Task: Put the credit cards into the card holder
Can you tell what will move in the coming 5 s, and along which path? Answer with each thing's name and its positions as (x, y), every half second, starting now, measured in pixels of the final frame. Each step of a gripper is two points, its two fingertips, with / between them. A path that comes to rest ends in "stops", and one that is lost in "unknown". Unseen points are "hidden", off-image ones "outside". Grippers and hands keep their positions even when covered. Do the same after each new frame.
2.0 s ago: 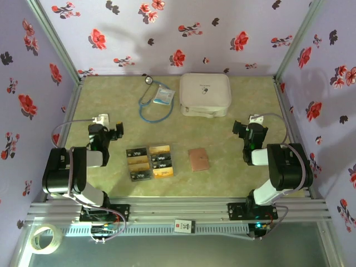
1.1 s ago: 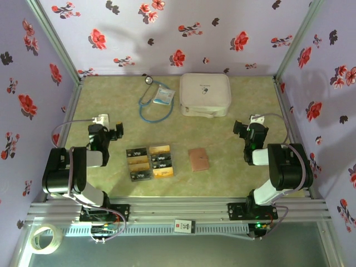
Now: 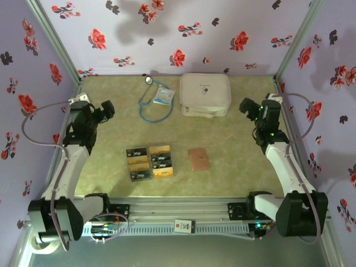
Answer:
clear stand with black and gold cards: (150, 162) (150, 162) (149, 162) (149, 156) (156, 144) (162, 134) stops
robot's left gripper: (88, 112)/(107, 104) (111, 153)/(128, 143) (120, 162)/(136, 152) (126, 153)/(141, 144) (134, 140)/(149, 131) (142, 125)/(157, 118) (129, 120)/(143, 112) (134, 140)/(150, 133) (146, 144)/(162, 139) (151, 144)/(168, 139) (152, 144)/(169, 139)
robot's right gripper: (247, 101)/(265, 111) (186, 150)/(204, 146) (175, 172)/(191, 163) (173, 165)/(190, 158) (181, 152)/(199, 148) (186, 140)/(204, 138) (196, 143)/(215, 143) (211, 163)/(220, 168) (207, 161)/(212, 165) (204, 161)/(209, 164) (203, 163)/(205, 164)

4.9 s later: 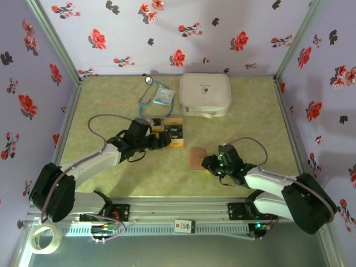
brown leather card holder: (198, 159) (196, 155) (191, 144) (185, 136) (181, 132) (180, 133) (180, 134) (181, 135) (181, 135) stops
robot's left gripper: (152, 144)/(169, 139) (153, 143)/(169, 138) (164, 136)/(177, 128) (175, 130)/(183, 123) (179, 123)/(182, 119) (180, 123)/(180, 123) (180, 123)/(180, 123) (180, 124)/(181, 123) (181, 125)/(182, 125) stops
robot's right gripper: (203, 163)/(206, 165) (203, 158)/(203, 158) (196, 145)/(196, 145) (190, 135)/(190, 135) (189, 137)/(189, 137) (192, 136)/(201, 141) (182, 137)/(196, 137) (186, 134)/(197, 134) (204, 139)/(215, 143) (191, 137)/(197, 140) (196, 138)/(196, 138)

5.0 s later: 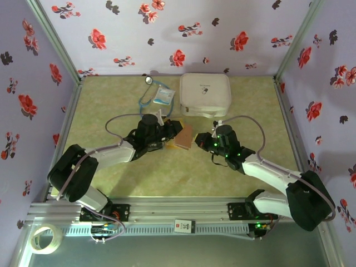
brown leather card holder: (184, 136) (184, 142) (185, 147) (186, 153) (193, 155) (199, 156) (195, 155) (194, 156) (192, 158) (190, 160) (187, 162)
robot's left gripper: (183, 126)/(184, 125) (180, 134)/(185, 129) (176, 142)/(182, 136) (176, 145)/(181, 141) (173, 153)/(180, 149) (182, 145)/(192, 143) (179, 148)/(190, 148) (176, 153)/(186, 153) (181, 156)/(181, 156) (177, 159)/(178, 159) (172, 161)/(176, 161)
robot's right gripper: (196, 138)/(196, 138) (195, 136)/(195, 136) (194, 138)/(194, 138) (198, 146)/(198, 146) (214, 150)/(214, 150) (214, 152)/(214, 152) (213, 148)/(213, 148) (213, 149)/(213, 149) (213, 153)/(215, 154) (206, 151)/(211, 154) (192, 158)/(196, 160)

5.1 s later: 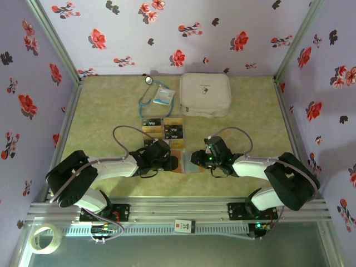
robot's left gripper: (169, 162)/(176, 162) (161, 162)/(172, 163) (161, 157)/(173, 158) (177, 151)/(187, 150) (176, 158)/(185, 157) (174, 161)/(183, 161) (174, 161)/(184, 161) (174, 160)/(184, 161) (174, 161)/(183, 161) (174, 160)/(184, 162) (175, 161)/(186, 164)
robot's right gripper: (192, 158)/(195, 160) (193, 158)/(197, 160) (192, 155)/(197, 157) (196, 153)/(199, 154) (195, 154)/(198, 154) (194, 155)/(197, 156) (190, 155)/(192, 156) (191, 149)/(194, 150) (194, 152)/(196, 153) (190, 154)/(192, 155) (188, 153)/(190, 154)

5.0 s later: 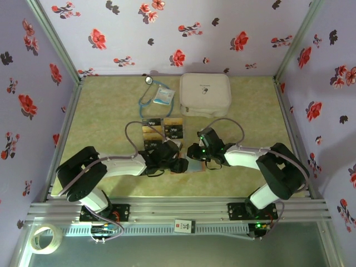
robot's left gripper: (175, 161)/(186, 164) (177, 155)/(189, 157) (179, 160)/(190, 162) (177, 162)/(188, 163) stops
robot's right gripper: (188, 153)/(190, 154) (194, 149)/(196, 149) (194, 151)/(196, 151) (195, 153)/(197, 154) (192, 155)/(193, 156) (190, 155)/(193, 155) (191, 151)/(196, 152) (191, 155)/(196, 156) stops

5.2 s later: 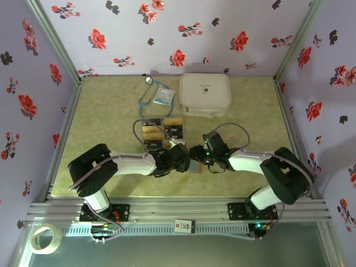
brown leather card holder: (186, 161) (184, 161) (180, 161) (178, 161) (177, 161) (177, 161) (177, 161) (176, 161) stops
robot's left gripper: (176, 160)/(186, 162) (176, 159)/(187, 162) (167, 161)/(183, 165) (166, 162)/(180, 166) (166, 161)/(178, 164) (166, 161)/(178, 164) (166, 161)/(178, 164) (159, 161)/(178, 164) (152, 154)/(171, 156) (137, 154)/(157, 152) (129, 152)/(148, 147)
robot's right gripper: (190, 154)/(196, 157) (188, 153)/(194, 156) (185, 153)/(190, 155) (186, 154)/(191, 156) (185, 154)/(190, 157) (183, 154)/(188, 157) (180, 154)/(185, 156) (178, 154)/(183, 157) (170, 151)/(176, 153) (161, 158)/(167, 160) (169, 145)/(175, 147)

